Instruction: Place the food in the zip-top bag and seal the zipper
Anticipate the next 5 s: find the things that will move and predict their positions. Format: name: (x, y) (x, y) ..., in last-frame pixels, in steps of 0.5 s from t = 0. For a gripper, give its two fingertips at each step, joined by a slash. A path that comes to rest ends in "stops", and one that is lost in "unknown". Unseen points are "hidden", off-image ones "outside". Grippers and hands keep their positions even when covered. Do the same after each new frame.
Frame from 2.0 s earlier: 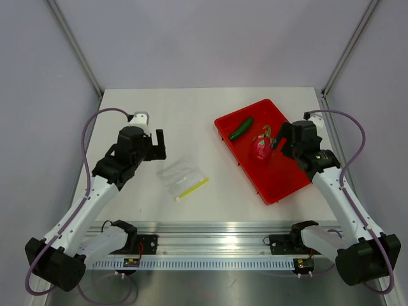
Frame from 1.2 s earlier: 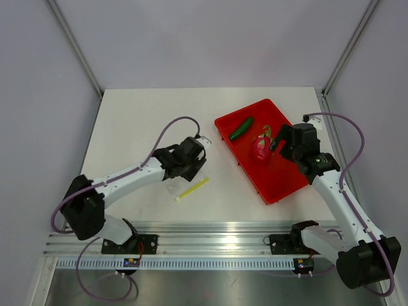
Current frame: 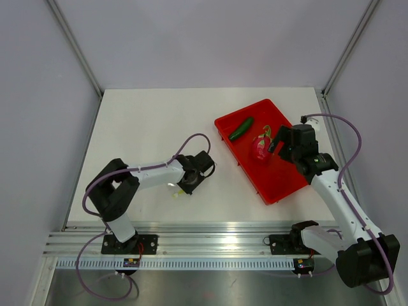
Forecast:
clear zip-top bag with yellow zipper: (182, 177) (182, 173) (191, 166) (195, 166) (196, 166) (196, 166) (196, 166) (196, 166) (198, 166) (200, 168) (199, 169)
robot's left gripper: (185, 188)/(186, 190) (187, 181)/(187, 181) (198, 173)/(198, 173) (204, 172)/(204, 172) (205, 171)/(205, 171) (204, 171)/(204, 171) (204, 170)/(204, 170) (204, 172)/(204, 172) (204, 170)/(204, 170) (203, 166)/(210, 166) (204, 167)/(208, 167)
robot's right gripper: (271, 145)/(291, 154) (268, 146)/(288, 154) (234, 157)/(253, 162) (211, 162)/(230, 166) (207, 162)/(225, 166) (209, 161)/(227, 165) (209, 163)/(227, 167) (210, 164)/(222, 167) (214, 163)/(214, 163) stops

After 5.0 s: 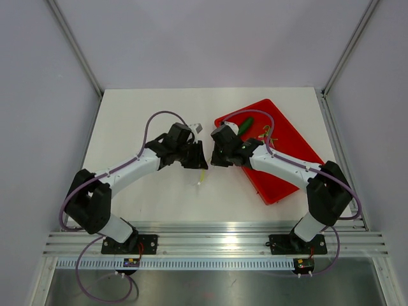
clear zip-top bag with yellow zipper: (199, 170) (200, 164) (196, 160) (195, 160) (194, 162) (190, 163) (191, 162) (193, 158) (196, 161) stops
robot's left gripper: (204, 167)/(208, 167) (201, 159)/(201, 159) (195, 151)/(195, 151) (190, 154)/(190, 154) (191, 157)/(191, 157) (191, 155)/(191, 155) (194, 153)/(194, 153) (190, 153)/(190, 153) (196, 155)/(196, 155) stops
robot's right gripper: (213, 162)/(213, 162) (216, 157)/(216, 157) (212, 150)/(212, 150) (206, 153)/(211, 153) (207, 153)/(212, 153) (201, 155)/(209, 156) (197, 156)/(201, 157) (204, 153)/(204, 153) (201, 154)/(201, 154) (202, 157)/(202, 157) (200, 158)/(200, 158)

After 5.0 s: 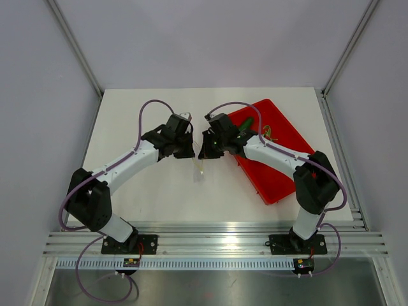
clear zip-top bag with yellow zipper: (198, 163) (196, 163) (193, 165) (186, 167) (186, 167) (186, 166) (187, 165) (193, 163) (196, 163) stops
green cucumber: (241, 129) (241, 129) (241, 129) (241, 129) (241, 129) (243, 131) (250, 134) (247, 126) (218, 129) (214, 136) (215, 140)
robot's left gripper: (194, 155)/(194, 155) (190, 153)/(190, 153) (189, 158)/(189, 158) (188, 158)/(188, 158) (188, 158)/(188, 158) (189, 157)/(189, 157) (191, 156)/(191, 156) (198, 155)/(198, 155) (201, 154)/(201, 154) (202, 152)/(202, 152) (205, 153)/(205, 153)
robot's right gripper: (200, 158)/(200, 158) (207, 155)/(207, 155) (200, 153)/(207, 154) (208, 136)/(219, 139) (238, 120)/(252, 127) (242, 126)/(252, 131) (252, 128)/(261, 132) (246, 116)/(256, 118) (218, 123)/(228, 124) (211, 130)/(221, 132) (216, 131)/(226, 133)

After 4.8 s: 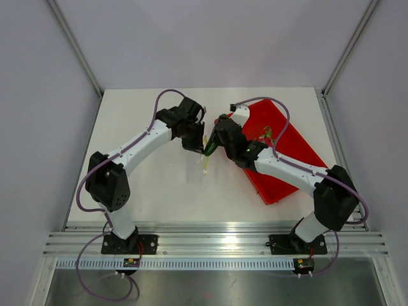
clear zip-top bag with yellow zipper: (197, 162) (199, 162) (202, 163) (200, 165) (207, 163) (210, 165) (207, 164) stops
green cucumber: (214, 139) (216, 141) (215, 141) (213, 145) (221, 144) (220, 144) (217, 148) (212, 154) (207, 161) stops
robot's right gripper: (215, 130)/(225, 132) (215, 133)/(225, 136) (218, 131)/(227, 135) (211, 139)/(221, 143) (221, 140)/(230, 144) (216, 143)/(225, 147) (212, 151)/(220, 154) (211, 151)/(220, 152) (205, 160)/(214, 160) (207, 156)/(222, 155) (215, 150)/(225, 151)

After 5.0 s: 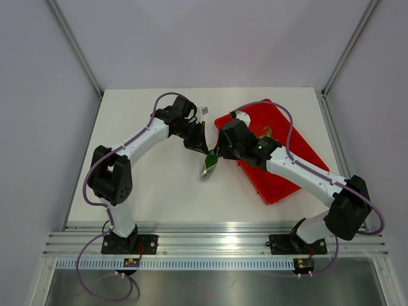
green cucumber: (209, 164) (200, 166) (203, 167) (200, 167) (202, 168) (201, 168) (204, 169) (204, 166) (200, 165) (199, 168) (201, 170)
robot's left gripper: (209, 153)/(209, 153) (208, 153)/(208, 153) (209, 152)/(209, 152) (209, 152)/(209, 152) (210, 153)/(210, 153) (212, 153)/(212, 153) (210, 154)/(210, 154) (205, 154)/(213, 154) (179, 136)/(190, 135) (187, 142)/(191, 149) (188, 145)/(189, 154)
robot's right gripper: (215, 150)/(225, 152) (213, 153)/(222, 154) (213, 148)/(222, 149) (211, 150)/(219, 152) (212, 150)/(220, 152) (210, 157)/(211, 157) (210, 154)/(214, 155) (214, 156)/(214, 156) (203, 151)/(203, 151) (197, 153)/(197, 153) (200, 157)/(200, 157)

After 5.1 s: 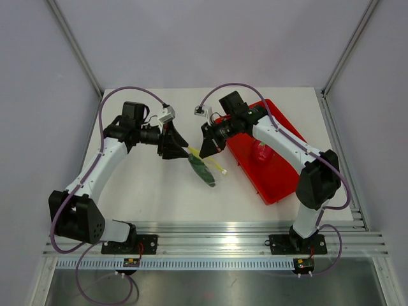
clear zip-top bag with yellow zipper: (205, 167) (202, 168) (200, 169) (200, 167) (199, 159) (199, 158) (199, 159) (207, 151) (213, 159) (211, 166) (208, 169)
green cucumber: (201, 170) (199, 171) (197, 172) (196, 171) (194, 163) (194, 162) (194, 163) (206, 155) (214, 164) (212, 170) (209, 172)
robot's left gripper: (189, 146)/(189, 155) (195, 154)/(195, 160) (195, 157)/(195, 157) (194, 154)/(194, 154) (191, 146)/(191, 146) (191, 145)/(191, 145) (191, 145)/(191, 145) (188, 132)/(189, 146) (205, 143)/(205, 160) (227, 145)/(223, 161) (229, 156)/(226, 167)
robot's right gripper: (200, 157)/(200, 157) (200, 158)/(200, 158) (200, 158)/(202, 155) (227, 143)/(234, 137) (232, 164)/(239, 157) (224, 164)/(228, 157) (222, 162)/(222, 162) (223, 158)/(223, 158) (228, 161)/(228, 161) (227, 169)/(227, 169) (225, 169)/(225, 169)

